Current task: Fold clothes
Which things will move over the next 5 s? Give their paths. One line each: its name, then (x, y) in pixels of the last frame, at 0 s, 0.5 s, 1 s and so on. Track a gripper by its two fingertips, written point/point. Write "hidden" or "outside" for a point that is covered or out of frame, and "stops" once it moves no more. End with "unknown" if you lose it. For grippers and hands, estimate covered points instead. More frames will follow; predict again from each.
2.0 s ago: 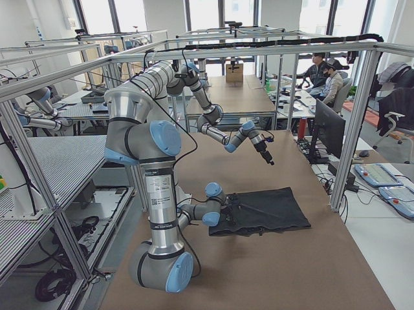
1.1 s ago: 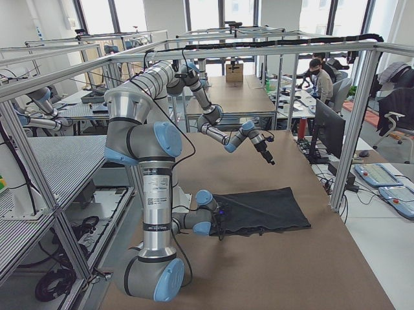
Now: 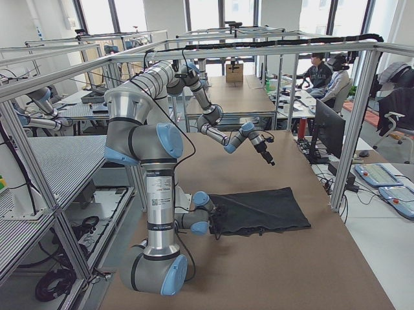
left gripper: (215, 233)/(219, 232) (216, 231)/(220, 230) (217, 229)/(220, 228) (218, 226)/(220, 226) (218, 224)/(220, 224) (218, 222)/(220, 222) (218, 221)/(220, 221) stops
right gripper: (272, 165)/(274, 164) (271, 165)/(274, 164) (271, 165)/(274, 164) (267, 166)/(270, 165) (247, 173)/(251, 172) (226, 181)/(232, 179) (215, 185)/(222, 183) (212, 187)/(218, 185) (209, 189)/(214, 187) (207, 189)/(211, 188) (208, 187)/(210, 187)

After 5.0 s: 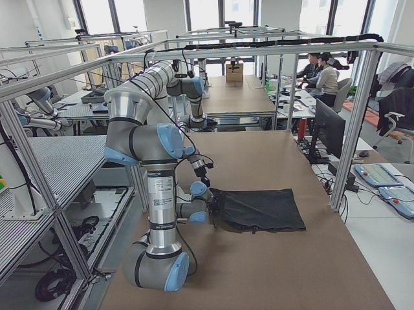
black garment: (257, 210) (246, 210) (244, 210) (244, 211) (247, 211) (251, 211) (255, 212) stops
left gripper: (217, 220)/(219, 219) (207, 212)/(209, 212) (210, 208)/(212, 208) (214, 205)/(216, 204) (225, 206)/(227, 205) (237, 206)/(239, 206) (247, 207)/(249, 207) (247, 208)/(251, 207) (248, 208)/(252, 207) (250, 212)/(256, 211) (259, 227)/(265, 225)
right gripper: (208, 188)/(210, 187) (206, 180)/(207, 180) (210, 175)/(212, 174) (216, 170)/(218, 169) (227, 171)/(229, 170) (239, 173)/(240, 172) (249, 174)/(251, 174) (251, 174)/(254, 173) (253, 173)/(258, 172) (254, 170)/(260, 169) (255, 159)/(260, 158)

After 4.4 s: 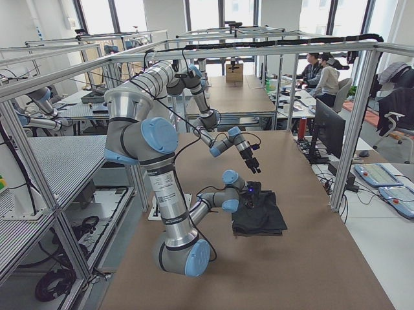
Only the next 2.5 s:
left gripper: (248, 209)/(254, 207) (257, 223)/(262, 222) (266, 238)/(271, 236) (276, 253)/(280, 250) outside outside
right gripper: (254, 173)/(260, 172) (255, 162)/(260, 161) (256, 151)/(259, 149) (256, 140)/(259, 138) (254, 132)/(257, 131) (251, 125)/(255, 123)

